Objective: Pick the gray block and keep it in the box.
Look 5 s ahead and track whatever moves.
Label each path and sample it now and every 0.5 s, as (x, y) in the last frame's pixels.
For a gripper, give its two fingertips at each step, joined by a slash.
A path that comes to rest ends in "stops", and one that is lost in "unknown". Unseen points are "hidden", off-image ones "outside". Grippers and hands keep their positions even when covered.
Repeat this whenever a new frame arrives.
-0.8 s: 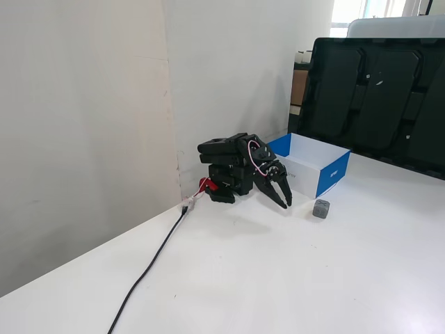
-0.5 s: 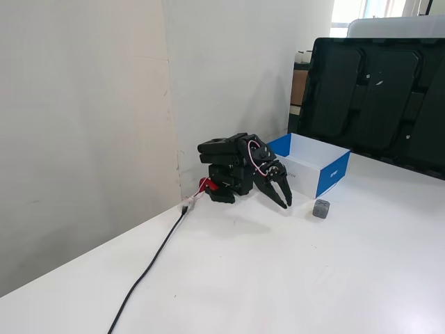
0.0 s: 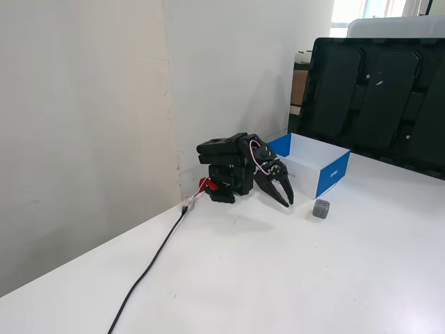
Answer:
gray block: (321, 209) (321, 209) (321, 209) (321, 209) (321, 209) (320, 200) (321, 176) (318, 144) hidden hidden hidden
black robot gripper: (288, 207)/(292, 204) (293, 199)/(298, 197) (302, 191)/(332, 185) (307, 204)/(353, 200) (306, 209)/(340, 212) (308, 201)/(332, 206) (312, 180)/(330, 181) (311, 150)/(327, 145) (300, 156)/(319, 144) (308, 151)/(322, 141) (297, 174)/(303, 170)

